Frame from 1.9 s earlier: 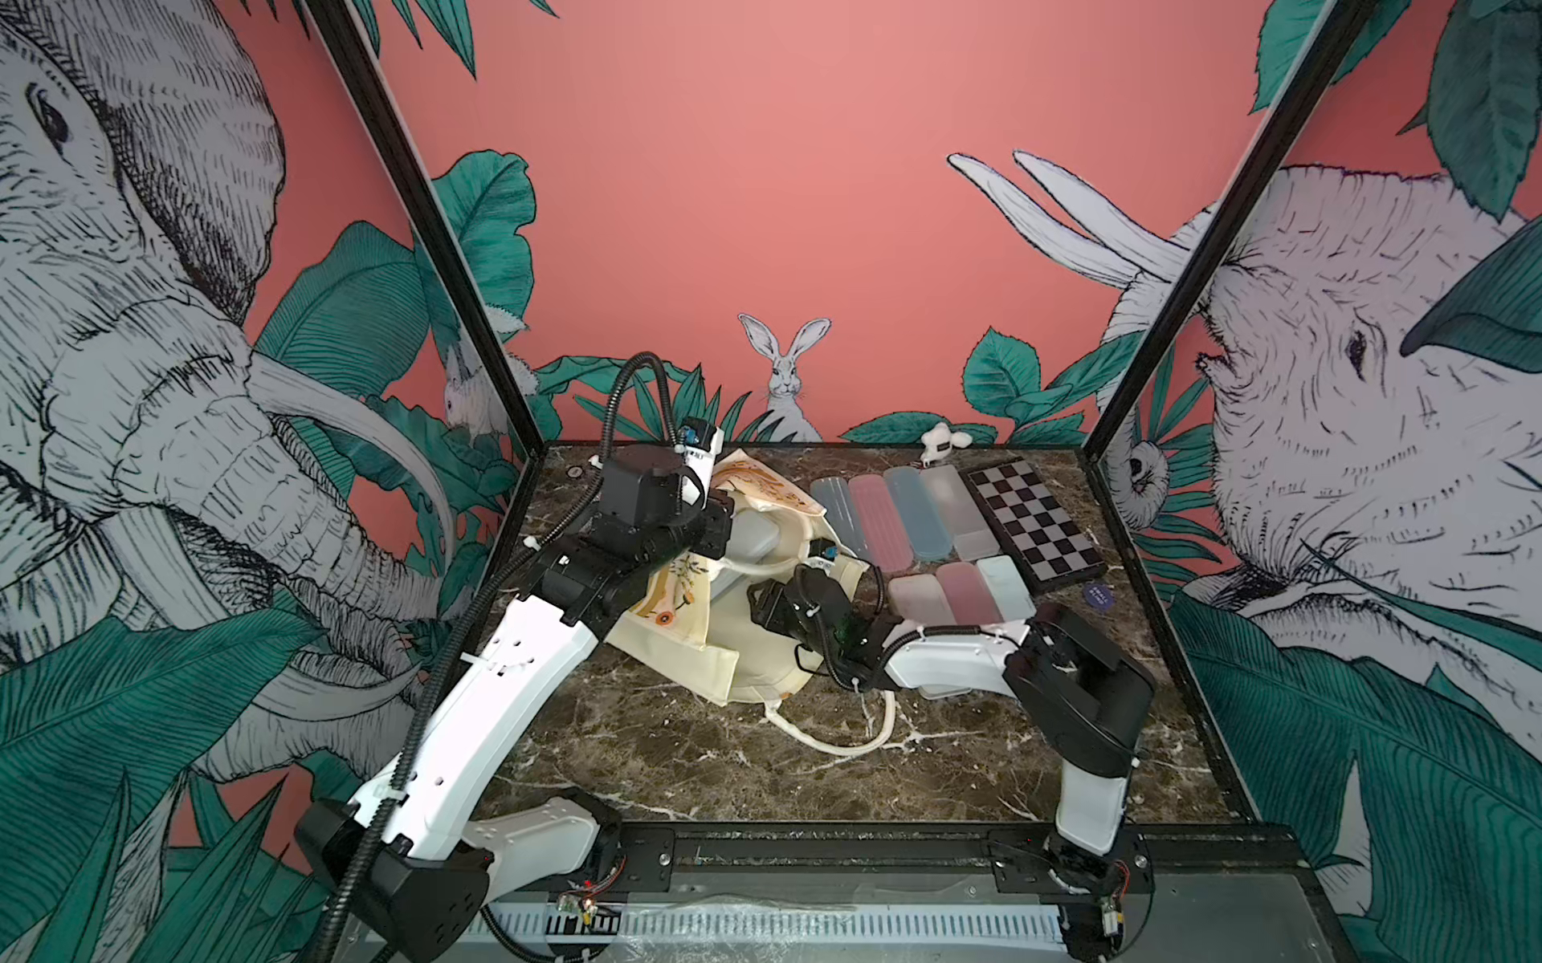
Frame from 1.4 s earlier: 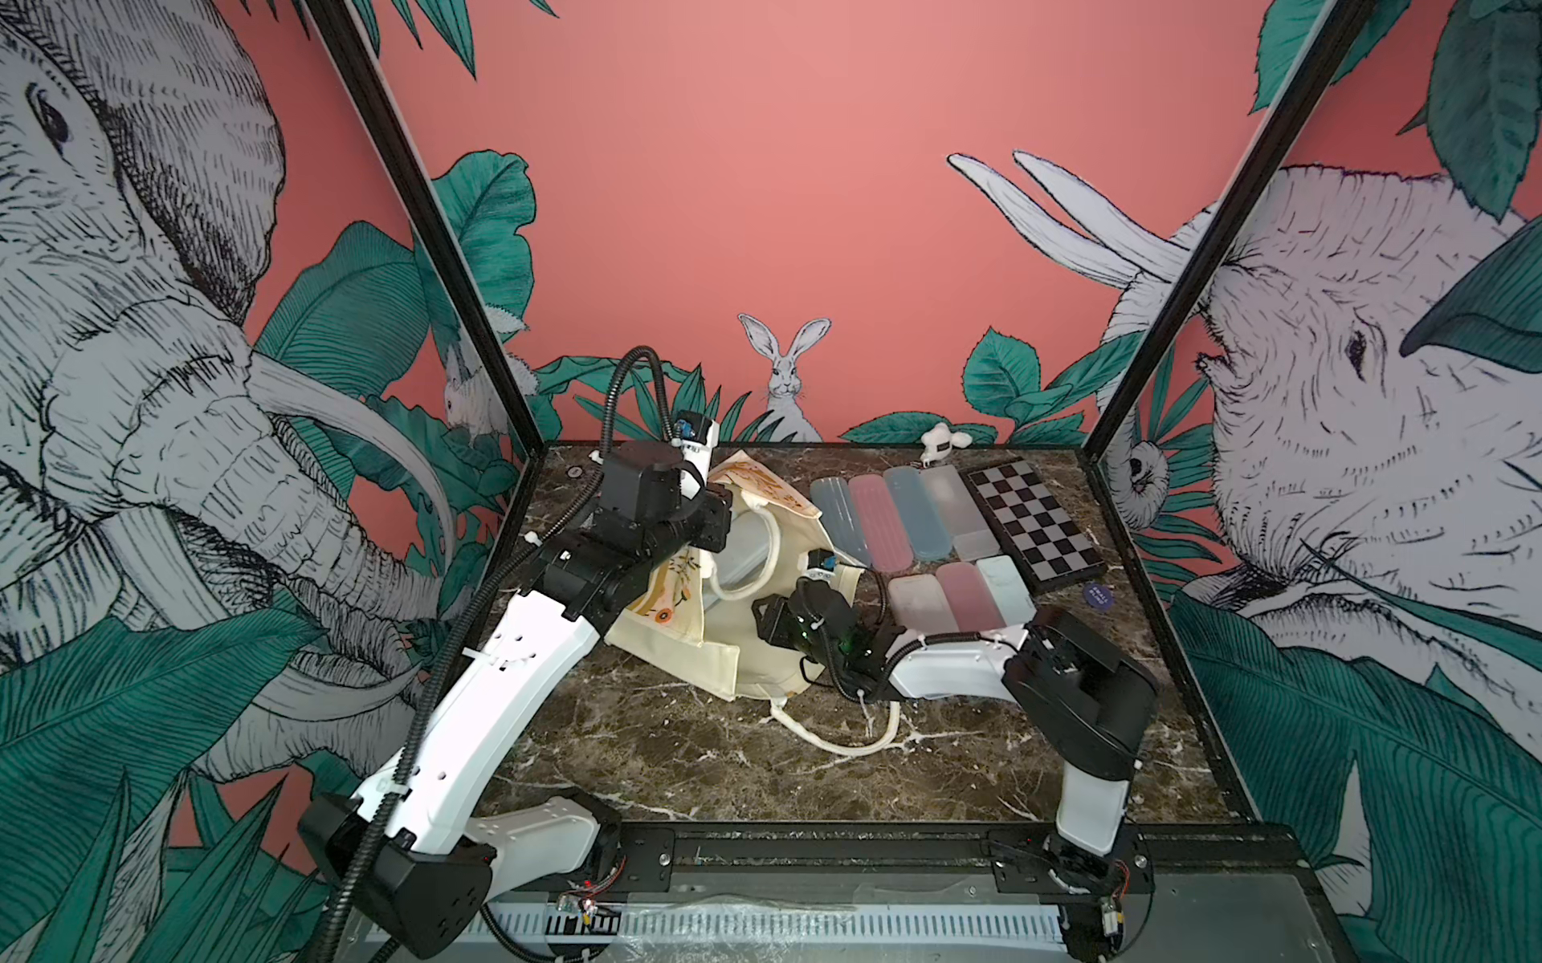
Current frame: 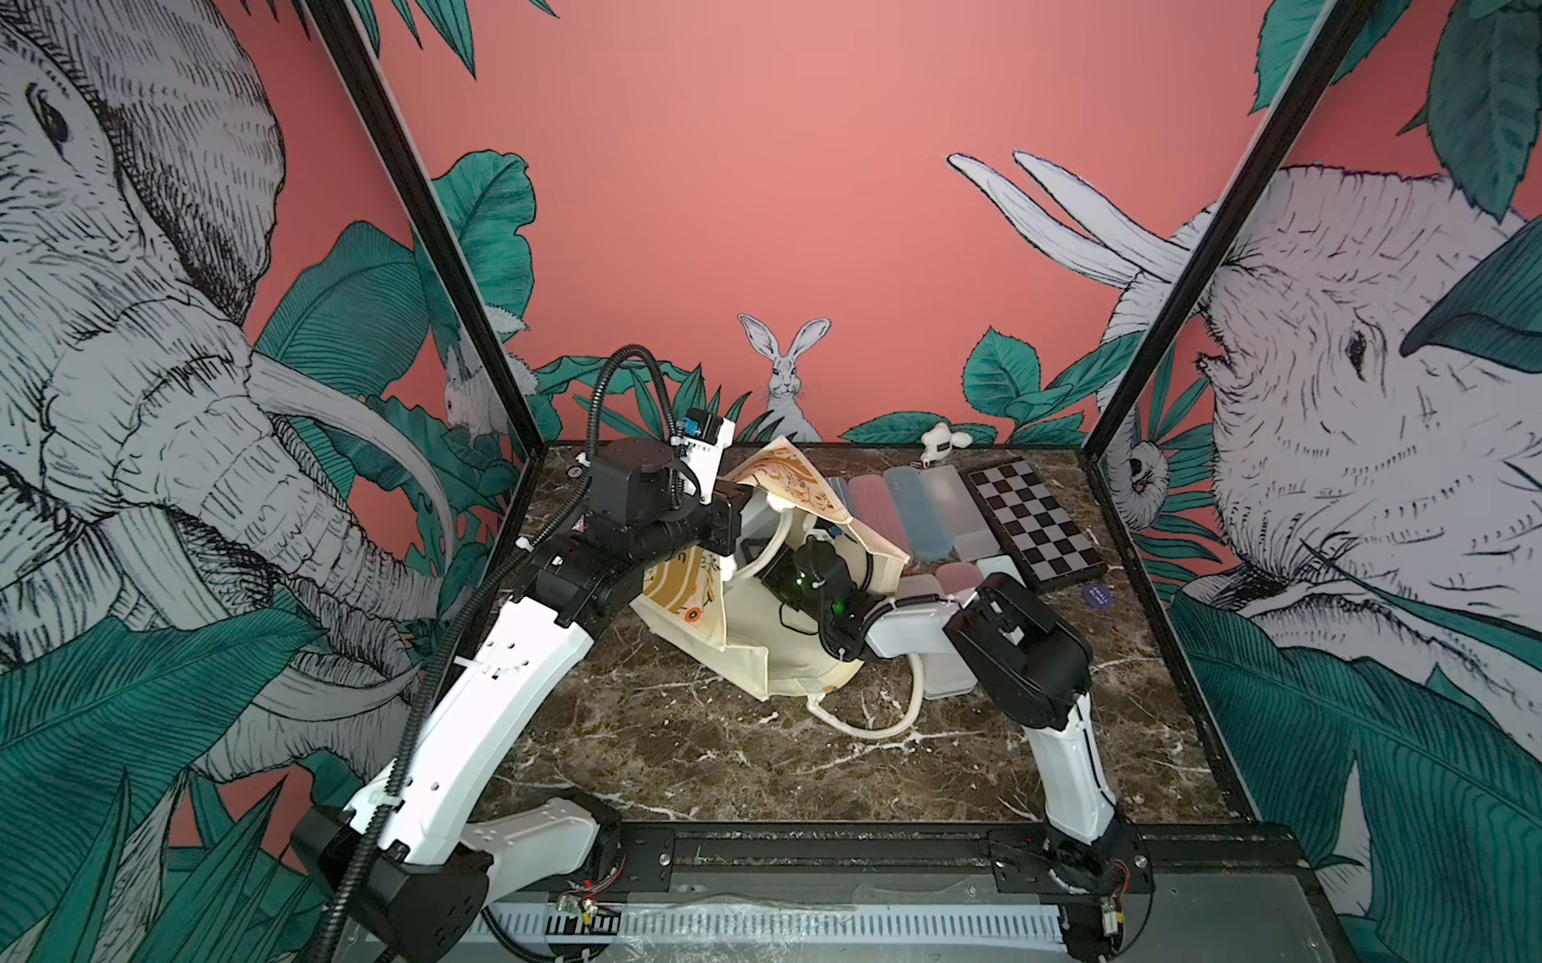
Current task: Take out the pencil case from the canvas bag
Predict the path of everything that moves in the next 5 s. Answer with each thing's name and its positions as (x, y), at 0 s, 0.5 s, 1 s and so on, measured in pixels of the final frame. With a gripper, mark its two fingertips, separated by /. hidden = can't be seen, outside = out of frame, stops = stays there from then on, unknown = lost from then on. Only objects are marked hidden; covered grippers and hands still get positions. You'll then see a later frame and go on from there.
grey pencil case with label: (759, 527) (762, 536) (765, 541) (766, 539) (766, 541) (764, 546) (764, 547) (764, 544) (764, 549) stops

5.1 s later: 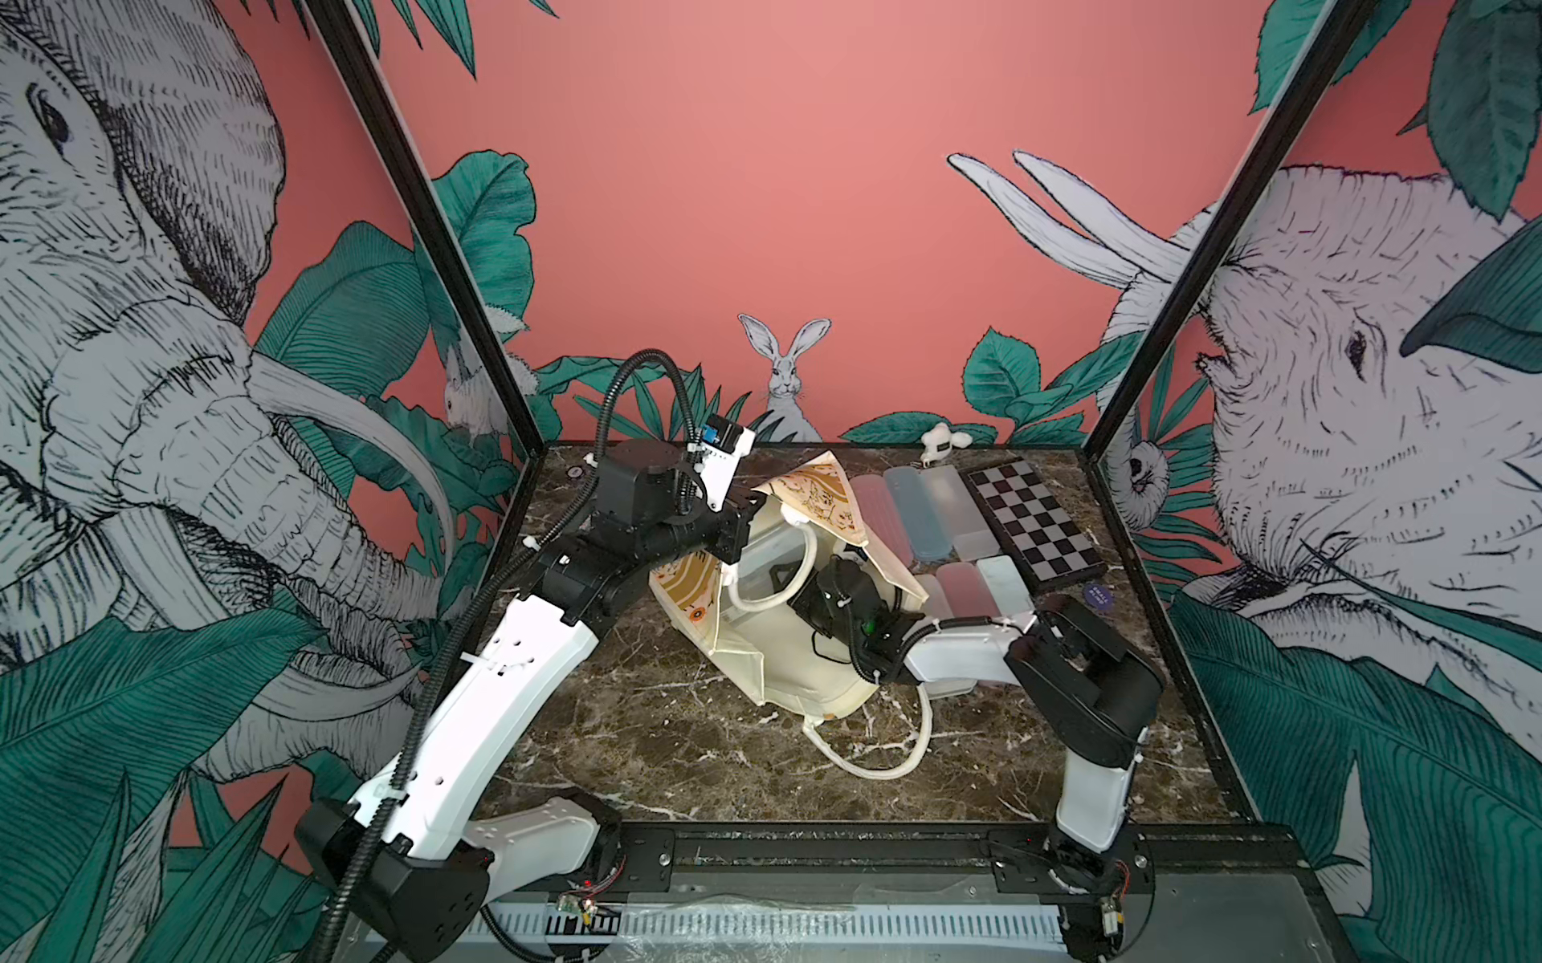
cream canvas bag: (783, 592) (788, 588) (791, 582) (792, 576) (789, 577) (788, 576) (785, 563) (776, 559) (740, 556) (717, 549) (698, 547)
grey pencil case with label: (771, 559) (777, 558) (781, 554) (785, 554) (780, 560) (776, 563) (771, 566) (759, 566) (781, 571) (817, 555) (846, 540)
light blue pencil case: hidden hidden hidden hidden hidden hidden hidden (737, 563) (732, 559) (717, 552) (700, 554)
pale green pencil case: hidden hidden hidden hidden hidden hidden hidden (730, 547) (720, 539) (702, 533) (685, 539)
left gripper: (766, 496)/(761, 508) (779, 502)/(774, 514) (791, 509)/(786, 521) (792, 512)/(787, 524) (785, 505)/(780, 517) (781, 499)/(776, 511) (773, 486)/(769, 498) (761, 467)/(757, 479) (740, 448)/(735, 460) (713, 441)/(708, 453) (688, 434)/(684, 446)
right gripper: (795, 571)/(781, 592) (795, 567)/(781, 588) (795, 550)/(781, 572) (797, 545)/(783, 567) (784, 536)/(771, 558) (779, 536)/(767, 558) (776, 534)/(766, 556) (752, 534)/(747, 556) (773, 537)/(771, 559) (810, 557)/(805, 577) (832, 541)/(832, 562)

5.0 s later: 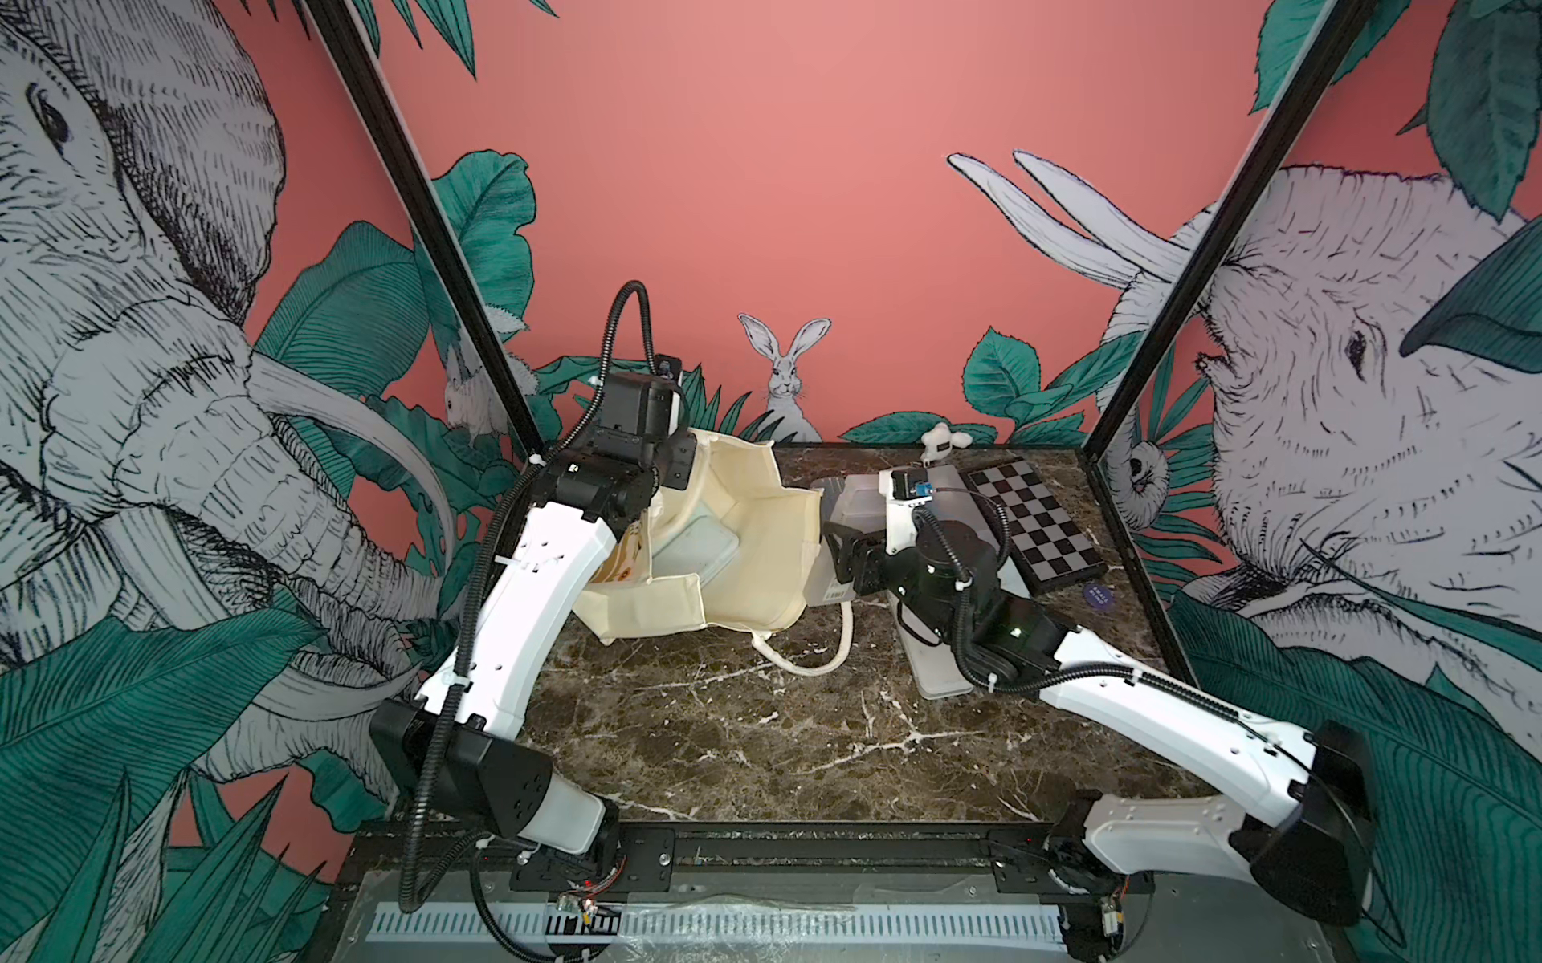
cream canvas bag: (696, 547) (672, 539) (655, 523) (657, 531) (663, 534) (658, 549) (653, 551) (662, 556) (668, 578) stops
grey pencil case with label: (848, 539) (872, 604) (868, 647) (869, 645) (867, 645) (867, 645) (875, 650) stops
light blue pencil case: (699, 554) (667, 542) (651, 524) (654, 531) (660, 537) (653, 556) (648, 556) (656, 562) (652, 581) stops
pale green pencil case: (684, 539) (655, 518) (639, 499) (642, 507) (648, 510) (641, 527) (636, 527) (645, 533) (649, 550) stops
left gripper: (687, 433)/(682, 445) (660, 421)/(655, 433) (639, 399)/(634, 411) (642, 406)/(638, 419) (648, 414)/(643, 426) (636, 429)/(631, 441) (631, 429)/(626, 441) (641, 440)/(636, 452) (648, 473)/(643, 485) (652, 489)/(647, 501) (655, 491)/(650, 503)
right gripper: (834, 539)/(834, 561) (855, 573)/(867, 592) (834, 599)/(860, 598) (829, 595)/(858, 592) (829, 585)/(858, 580) (805, 559)/(829, 554) (800, 547)/(824, 539) (808, 557)/(828, 557) (831, 574)/(839, 594) (799, 590)/(805, 616) (725, 603)/(732, 630)

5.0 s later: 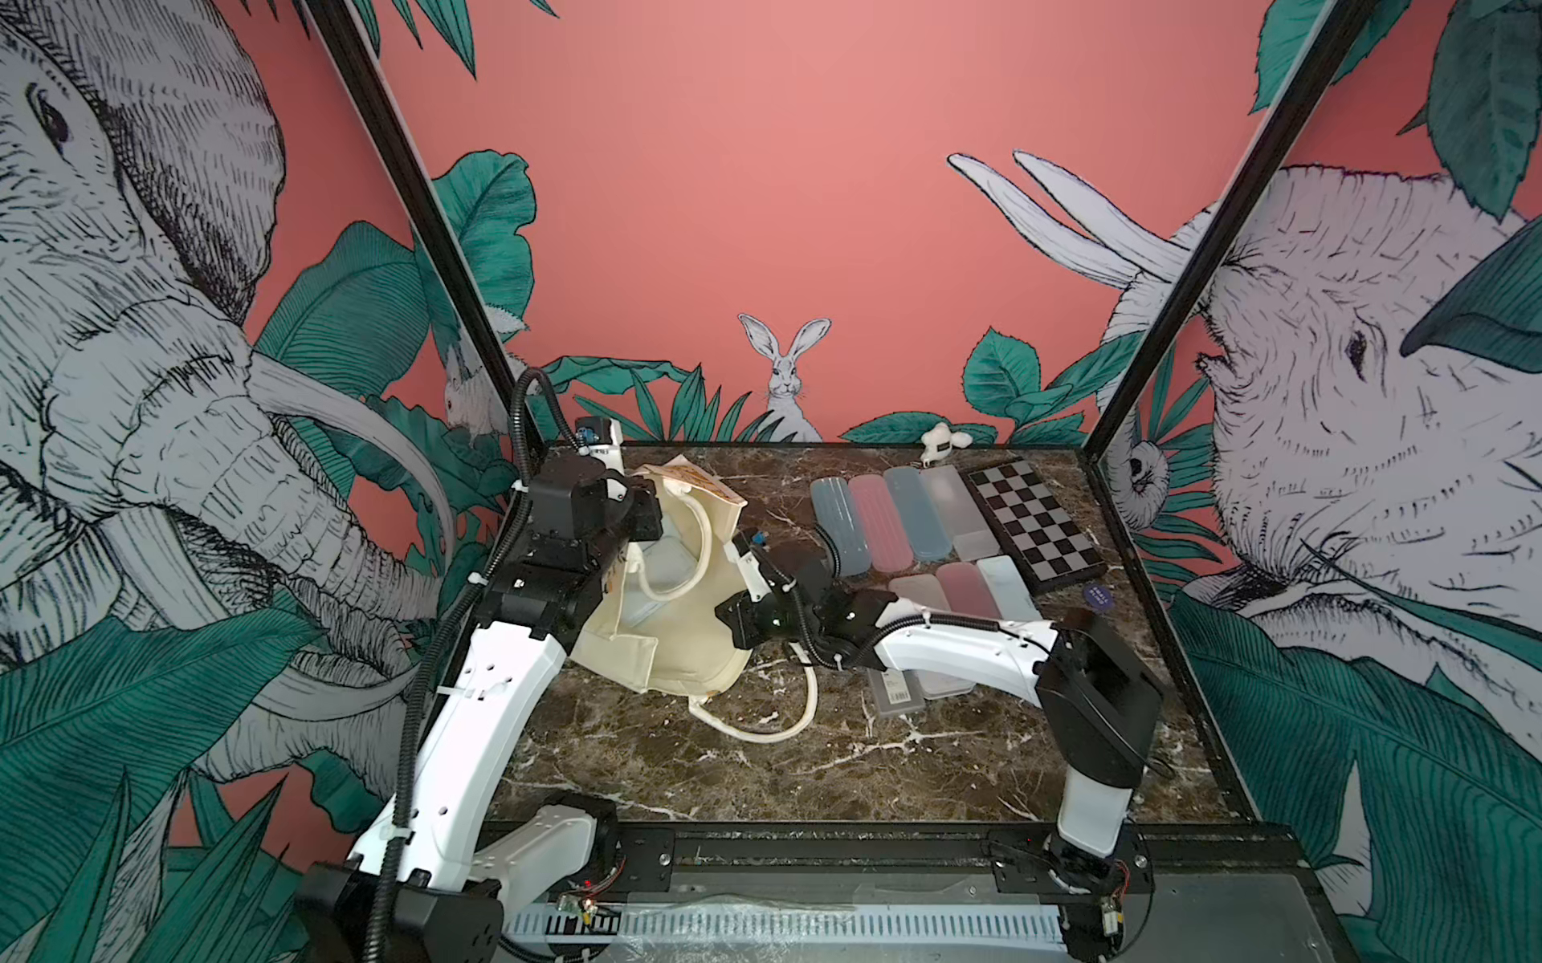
cream canvas bag: (660, 583) (660, 581) (663, 580) (679, 579) (693, 572) (706, 568) (720, 571) (730, 571) (726, 569) (710, 561) (672, 576)
light blue pencil case: (651, 585) (656, 583) (660, 580) (681, 579) (696, 571) (711, 571) (718, 578) (716, 590) (718, 592) (742, 591) (789, 601)
pale green pencil case: (651, 556) (654, 558) (658, 556) (674, 555) (687, 551) hidden (716, 542) (720, 542) (714, 543) (683, 550) (660, 554)
left gripper: (655, 491)/(651, 503) (659, 489)/(654, 502) (663, 486)/(658, 498) (677, 489)/(672, 501) (690, 493)/(685, 505) (696, 491)/(691, 503) (708, 489)/(703, 501) (699, 484)/(694, 496) (691, 480)/(686, 492) (672, 469)/(667, 481) (667, 469)/(662, 481)
right gripper: (720, 604)/(728, 631) (717, 619)/(726, 646) (711, 633)/(723, 660) (720, 611)/(719, 637) (722, 588)/(714, 610) (730, 571)/(720, 595) (737, 561)/(725, 585) (718, 556)/(723, 580) (719, 558)/(726, 582) (731, 557)/(741, 583) (771, 577)/(784, 599)

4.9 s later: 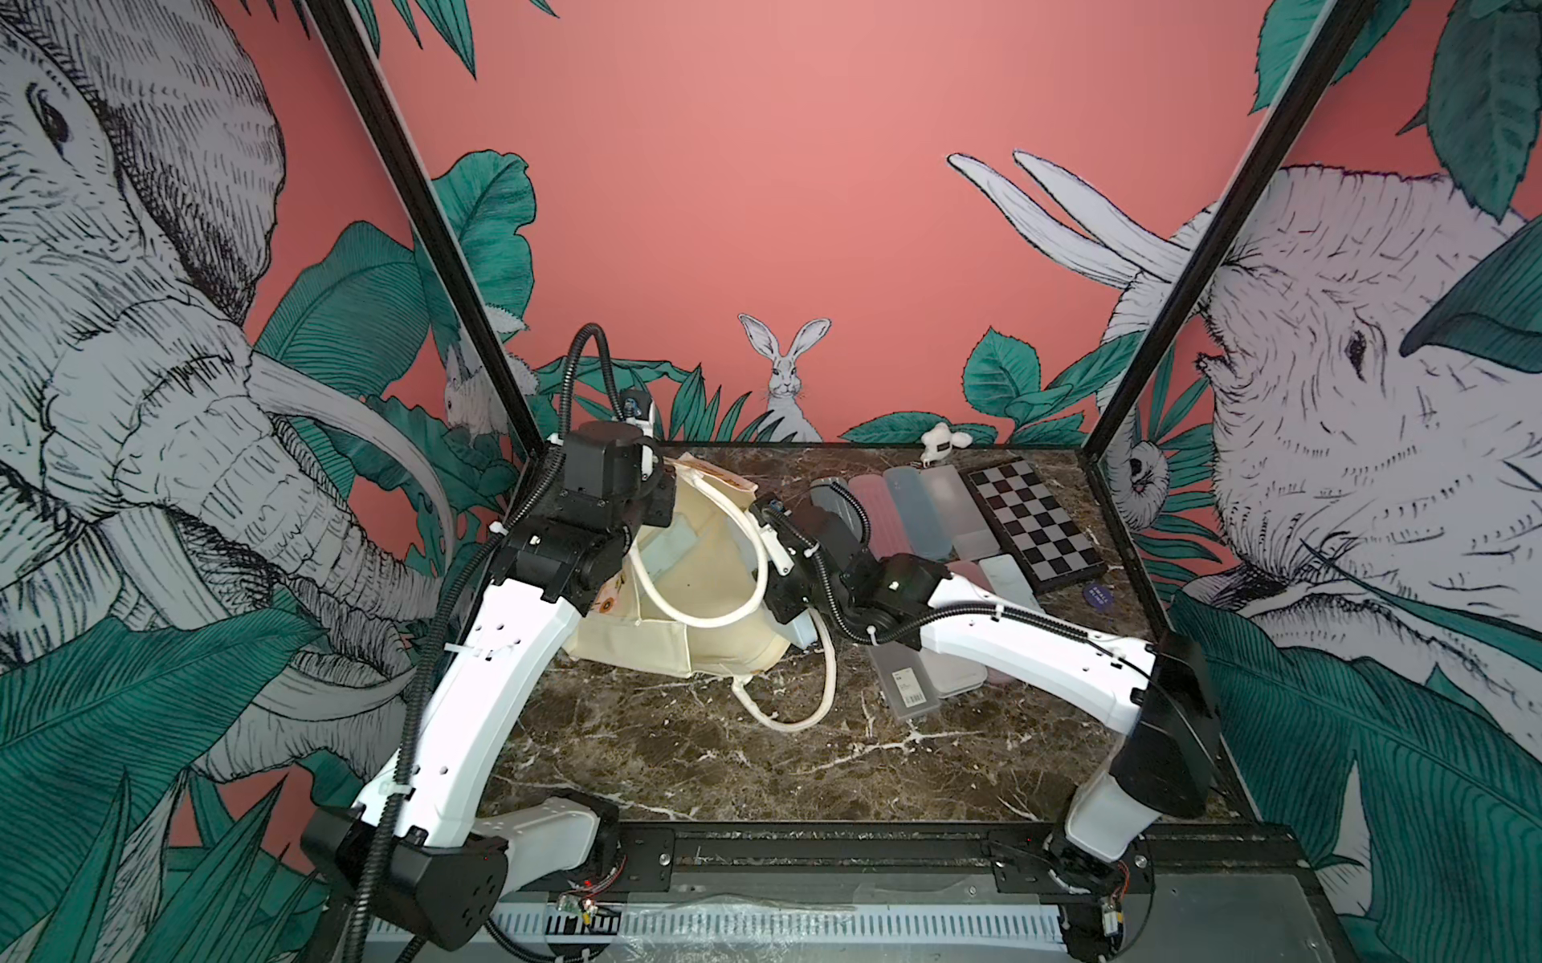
cream canvas bag: (675, 575) (659, 578) (639, 581) (604, 587) (595, 587) (600, 585) (593, 575) stops
light blue pencil case: (785, 602) (810, 593) (826, 589) (812, 607) (805, 616) (814, 621) (841, 645) (849, 656) (853, 665) (847, 675) (841, 683)
pale green pencil case: (663, 554) (641, 554) (624, 554) hidden (557, 554) (564, 559) (559, 551) (562, 548) (567, 544) (568, 543) (555, 545)
left gripper: (670, 469)/(665, 481) (646, 465)/(641, 477) (619, 463)/(614, 475) (581, 464)/(577, 476) (564, 465)/(559, 477) (566, 462)/(561, 474) (564, 450)/(559, 462) (564, 447)/(559, 459) (565, 444)/(560, 456) (563, 443)/(558, 455) (546, 444)/(541, 456)
right gripper: (769, 578)/(781, 602) (787, 572)/(806, 579) (800, 572)/(824, 564) (786, 588)/(810, 579) (778, 597)/(802, 587) (790, 612)/(817, 602) (819, 650)/(846, 640) (821, 666)/(849, 655) (820, 677)/(849, 665) (808, 684)/(838, 670) (789, 677)/(819, 663)

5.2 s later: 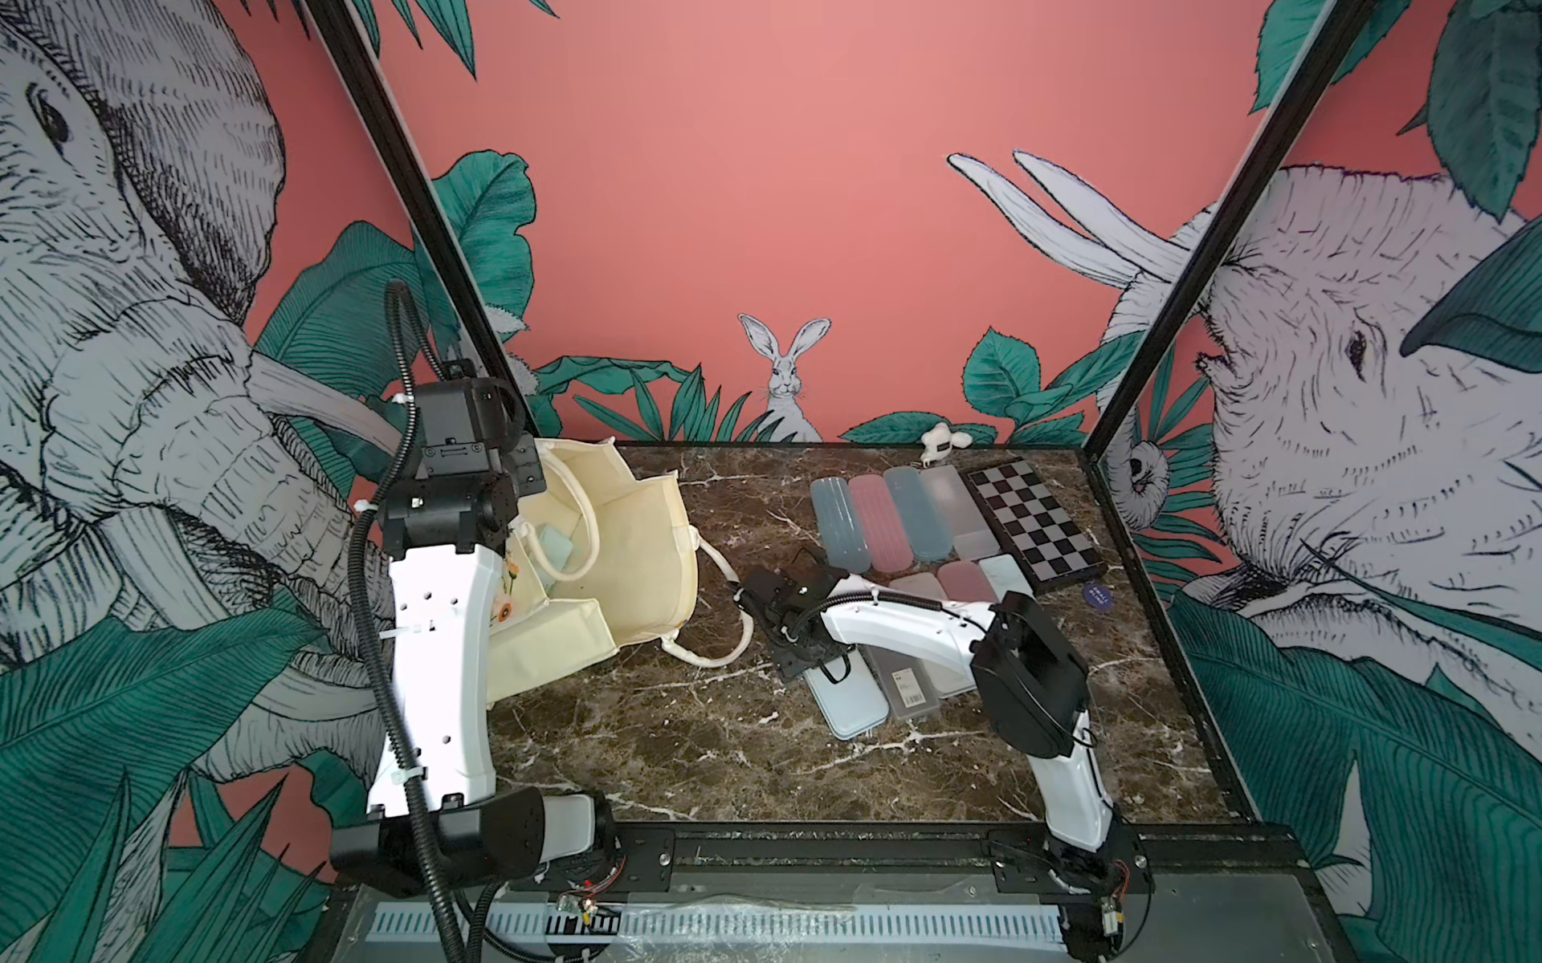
cream canvas bag: (581, 568) (593, 565) (619, 558) (642, 556) (645, 562) (651, 557) (657, 550) (672, 543) (718, 540) (732, 541) (752, 535)
pale green pencil case: (547, 547) (570, 549) (608, 551) (635, 546) (640, 544) (643, 534) (646, 522) (654, 516) (683, 531) (692, 537) (706, 551)
left gripper: (535, 445)/(530, 457) (553, 444)/(548, 456) (587, 443)/(582, 455) (618, 444)/(613, 456) (627, 447)/(622, 459) (630, 451)/(625, 463) (631, 454)/(626, 466) (636, 456)/(631, 468) (658, 447)/(651, 461) (664, 448)/(657, 463) (671, 452)/(664, 466)
right gripper: (783, 669)/(812, 655) (792, 669)/(821, 655) (799, 641)/(818, 644) (774, 613)/(781, 637) (697, 630)/(708, 654) (683, 612)/(689, 637) (685, 587)/(684, 611) (686, 560)/(679, 583) (685, 531)/(675, 551) (701, 527)/(691, 549) (711, 503)/(699, 525)

